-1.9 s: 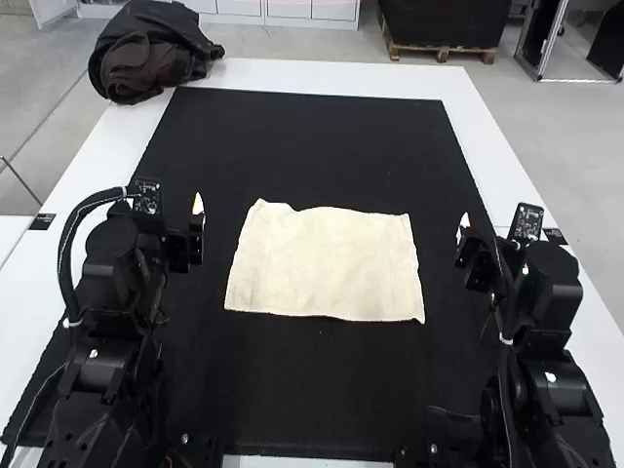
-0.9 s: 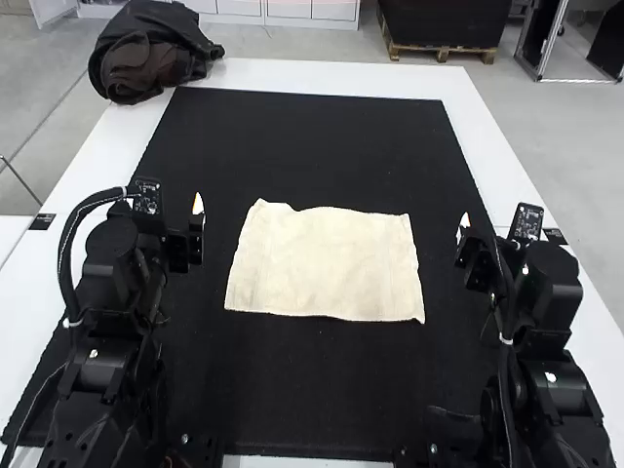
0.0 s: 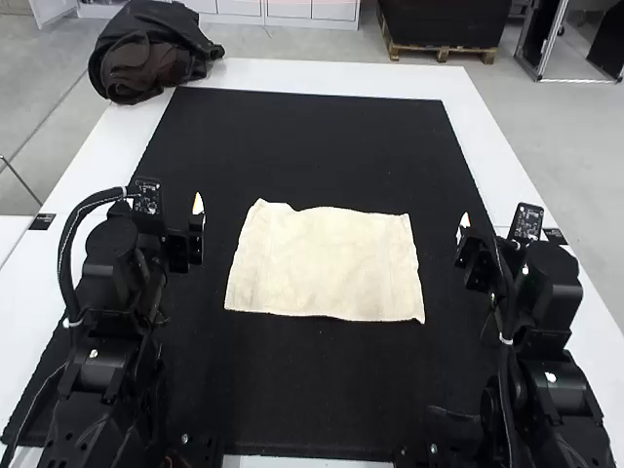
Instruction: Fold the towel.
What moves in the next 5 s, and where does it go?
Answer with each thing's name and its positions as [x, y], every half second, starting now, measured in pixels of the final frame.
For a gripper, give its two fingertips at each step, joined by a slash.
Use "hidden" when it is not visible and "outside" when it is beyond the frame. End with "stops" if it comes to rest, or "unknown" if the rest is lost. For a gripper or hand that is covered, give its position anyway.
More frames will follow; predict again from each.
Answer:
robot's left gripper: [146, 194]/[197, 198] [146, 194]/[197, 198] [146, 194]/[197, 198] [146, 194]/[197, 198] [146, 194]/[197, 198] [146, 194]/[197, 198] [123, 144]/[182, 147] [113, 74]/[176, 79] [169, 124]/[214, 128] [196, 190]/[234, 193] [221, 203]/[256, 206]
robot's right gripper: [468, 215]/[518, 222] [468, 215]/[518, 222] [468, 215]/[518, 222] [468, 215]/[518, 222] [468, 215]/[518, 222] [468, 215]/[518, 222] [481, 181]/[538, 176] [487, 125]/[550, 107] [447, 152]/[488, 153] [428, 191]/[463, 194] [425, 216]/[459, 217]

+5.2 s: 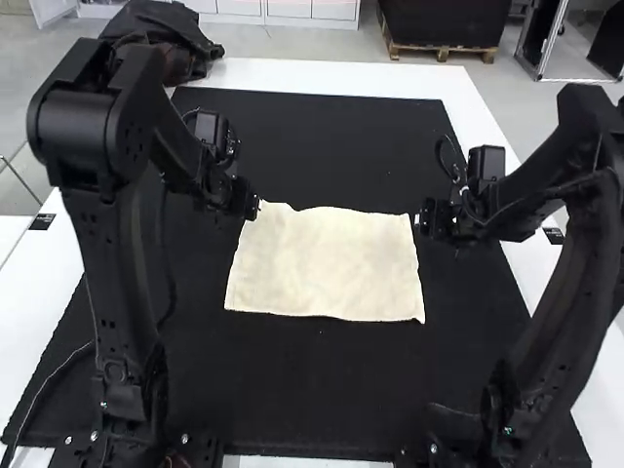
robot's left gripper: [226, 198]/[259, 202] [228, 209]/[261, 212] [230, 214]/[262, 218] [230, 214]/[262, 218] [230, 216]/[262, 220] [251, 217]/[251, 217] [250, 217]/[250, 217] [249, 208]/[250, 208] [241, 200]/[241, 200] [236, 204]/[236, 204] [231, 210]/[231, 210]
robot's right gripper: [419, 216]/[453, 218] [407, 208]/[439, 208] [404, 213]/[435, 213] [390, 222]/[420, 220] [391, 224]/[421, 219] [406, 221]/[406, 221] [407, 221]/[407, 221] [412, 213]/[412, 213] [413, 199]/[413, 199] [415, 202]/[415, 202] [417, 224]/[417, 224]

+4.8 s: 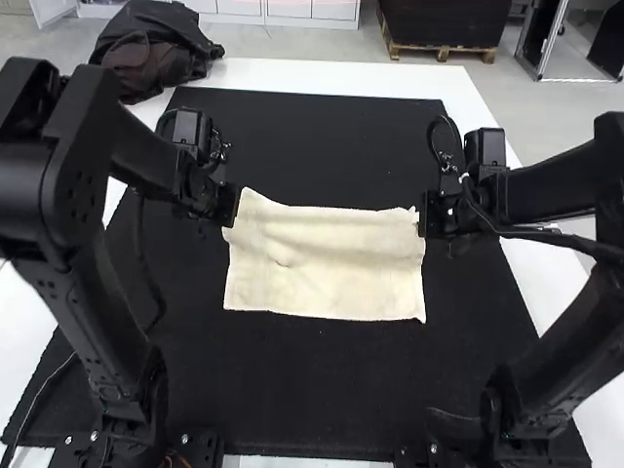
cream towel: [323, 258] [323, 269] [322, 279] [322, 286] [320, 288] [316, 290] stops
robot's left gripper: [233, 208]/[233, 208] [228, 216]/[228, 216] [227, 246]/[227, 246] [225, 260]/[225, 260] [217, 248]/[219, 248] [202, 243]/[227, 254] [186, 207]/[227, 221] [180, 216]/[221, 228] [179, 209]/[221, 221] [179, 209]/[221, 221] [179, 203]/[221, 216]
robot's right gripper: [417, 212]/[417, 212] [418, 230]/[418, 230] [427, 262]/[427, 262] [426, 276]/[426, 276] [429, 276]/[436, 276] [424, 273]/[447, 272] [421, 270]/[454, 270] [414, 274]/[445, 274] [402, 283]/[432, 275] [398, 279]/[428, 268] [397, 287]/[427, 276]

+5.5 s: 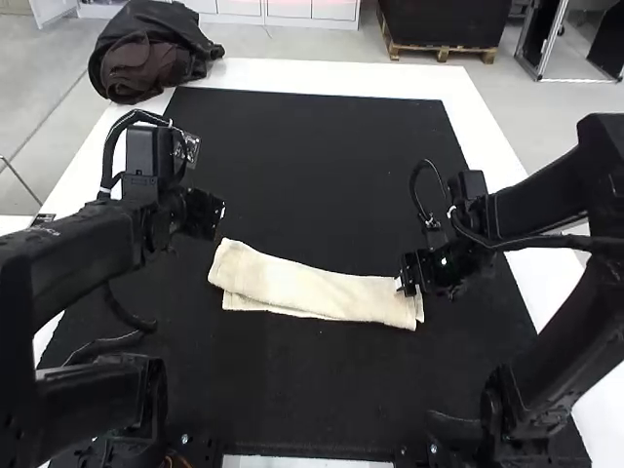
cream towel: [313, 290] [314, 290] [316, 289] [315, 285] [304, 285] [291, 282] [281, 279] [273, 278] [266, 278] [263, 279] [259, 279]
robot's left gripper: [177, 188]/[220, 201] [177, 188]/[220, 200] [176, 184]/[219, 196] [176, 184]/[219, 197] [177, 189]/[219, 201] [176, 190]/[219, 202] [176, 195]/[219, 206] [166, 190]/[210, 198] [136, 196]/[183, 200] [130, 197]/[178, 202] [130, 196]/[178, 200]
robot's right gripper: [396, 284]/[427, 274] [400, 291]/[424, 283] [411, 287]/[411, 287] [412, 260]/[412, 260] [382, 251]/[382, 251] [337, 240]/[337, 240] [299, 238]/[299, 238] [273, 235]/[273, 235] [249, 235]/[249, 235] [234, 234]/[234, 234] [217, 228]/[240, 219]

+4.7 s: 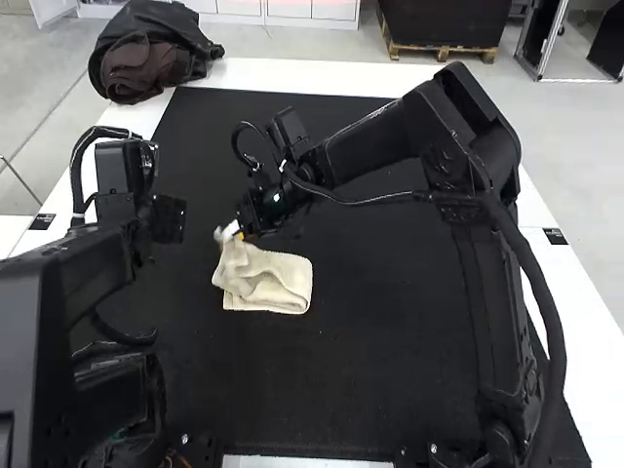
robot's left gripper: [130, 197]/[178, 201] [130, 195]/[178, 200] [131, 199]/[178, 204] [131, 197]/[178, 201] [130, 195]/[178, 200] [132, 195]/[179, 199] [129, 127]/[179, 131] [145, 71]/[196, 72] [134, 32]/[191, 29] [106, 39]/[169, 35] [60, 16]/[138, 17]
robot's right gripper: [223, 232]/[237, 226] [239, 204]/[242, 204] [261, 236]/[261, 236] [252, 255]/[252, 255] [253, 278]/[253, 278] [252, 271]/[252, 271] [275, 134]/[275, 134] [375, 16]/[375, 16] [443, 17]/[443, 17] [496, 48]/[496, 48] [554, 11]/outside

